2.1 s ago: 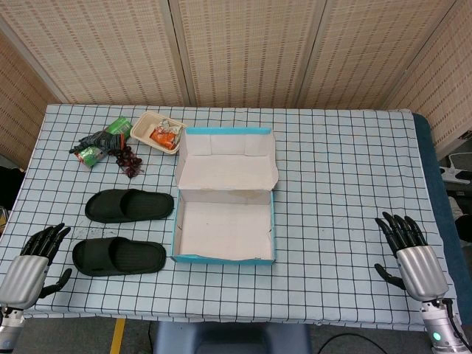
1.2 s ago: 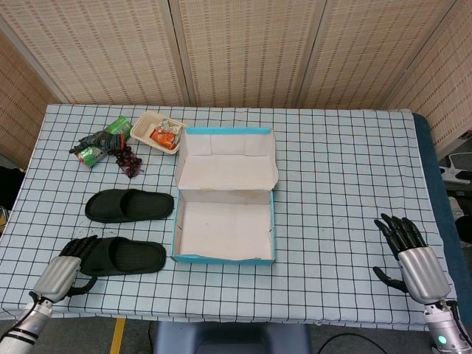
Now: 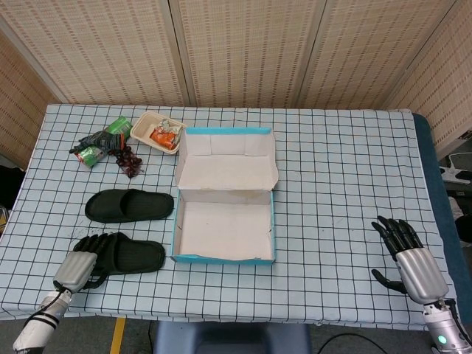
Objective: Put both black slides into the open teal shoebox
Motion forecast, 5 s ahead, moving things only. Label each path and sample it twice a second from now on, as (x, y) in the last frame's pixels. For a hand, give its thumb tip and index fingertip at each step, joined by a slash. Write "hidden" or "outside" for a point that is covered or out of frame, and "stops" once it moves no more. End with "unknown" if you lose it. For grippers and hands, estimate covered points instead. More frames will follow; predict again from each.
black slide sandal: (118, 255) (117, 254) (111, 246) (118, 219) (168, 213) (211, 213) (219, 214) (221, 215) (216, 215) (215, 222) (216, 223)
left robot hand: (106, 274)/(117, 235) (103, 272)/(115, 237) (98, 265)/(104, 229) (105, 239)/(106, 203) (147, 229)/(156, 191) (190, 225)/(200, 191) (199, 224)/(210, 193) (202, 224)/(214, 194) (199, 224)/(211, 195) (198, 229)/(210, 200) (199, 229)/(212, 197)

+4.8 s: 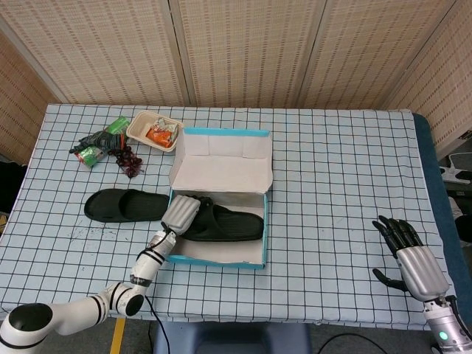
left robot hand: (199, 229)/(212, 200) (198, 229)/(213, 192) (202, 231)/(215, 192) (205, 233)/(217, 194) (208, 236)/(219, 197) (206, 235)/(217, 195) (204, 234)/(215, 194) (203, 233)/(214, 194) (202, 234)/(214, 194) (202, 237)/(216, 197) (199, 239)/(218, 195)
right robot hand: (373, 270)/(372, 222) (367, 273)/(365, 225) (325, 274)/(307, 232) (293, 270)/(270, 233) (275, 265)/(249, 232) (273, 265)/(247, 233) (266, 260)/(238, 226) (250, 255)/(222, 233) (245, 254)/(217, 236) stops

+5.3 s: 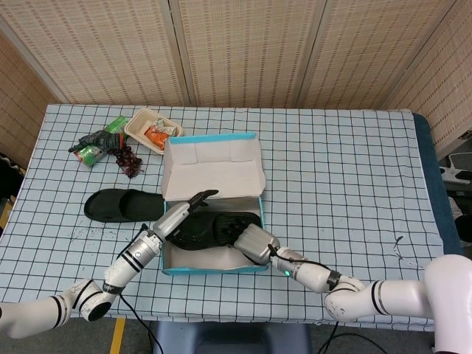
black slide sandal: (128, 206) (128, 206) (128, 206) (128, 206) (128, 206) (129, 206) (127, 205) (117, 196) (109, 179) (138, 180) (186, 209)
left robot hand: (196, 239)/(218, 191) (189, 218)/(201, 174) (166, 204)/(174, 162) (122, 207)/(127, 167) (115, 219)/(119, 181) (118, 225)/(123, 189) (116, 222)/(124, 190) (106, 214)/(112, 183) (98, 200)/(99, 167) (122, 203)/(124, 168) (159, 228)/(171, 191)
right robot hand: (243, 253)/(221, 234) (244, 244)/(220, 224) (260, 231)/(236, 209) (314, 241)/(293, 210) (331, 253)/(311, 219) (334, 259)/(313, 224) (334, 259)/(313, 224) (333, 260)/(312, 225) (331, 261)/(310, 226) (329, 258)/(309, 223) (333, 252)/(314, 216)

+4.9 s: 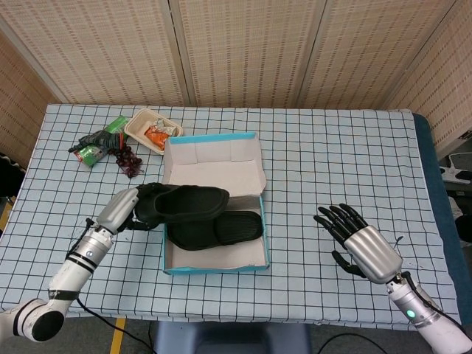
black slide sandal: (215, 230) (215, 230) (214, 230) (212, 230) (209, 229) (205, 228) (203, 228) (205, 231) (210, 233) stops
black slide sandal: (181, 204) (200, 226) (209, 238) (211, 240) (206, 238) (200, 242) (199, 247) (203, 251) (209, 251) stops
left robot hand: (156, 224)/(167, 187) (170, 242)/(187, 205) (177, 251)/(197, 217) (183, 251)/(201, 219) (181, 252)/(199, 219) (179, 255)/(194, 221) (181, 259)/(195, 225) (183, 262)/(199, 226) (184, 263)/(204, 228) (179, 260)/(202, 222) (181, 257)/(202, 219)

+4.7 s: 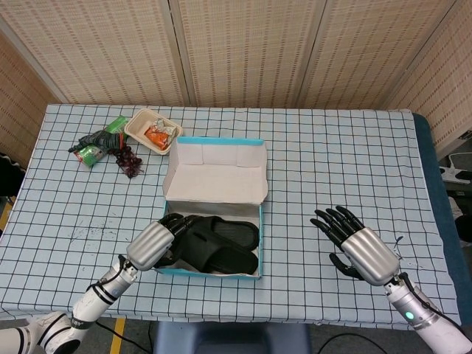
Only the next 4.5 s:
black slide sandal: (212, 234) (212, 234) (211, 234) (199, 246) (193, 253) (188, 262) (185, 267) stops
black slide sandal: (209, 251) (209, 251) (208, 251) (198, 267) (193, 276) (186, 286) (183, 292) stops
teal shoebox: (213, 208) (213, 208) (213, 208) (198, 220) (191, 228) (186, 237) (183, 242) stops
left robot hand: (177, 257)/(199, 218) (184, 257)/(204, 220) (187, 260)/(209, 237) (183, 262)/(205, 240) (181, 265)/(202, 246) (181, 272)/(202, 255) (183, 270)/(204, 250) (165, 249)/(181, 223) (115, 223)/(119, 188) (66, 240)/(67, 204)
right robot hand: (330, 254)/(310, 220) (330, 256)/(310, 221) (332, 256)/(312, 221) (332, 255)/(312, 221) (331, 255)/(312, 220) (333, 254)/(314, 218) (335, 253)/(316, 217) (337, 253)/(319, 217) (349, 255)/(333, 219) (374, 262)/(367, 224)

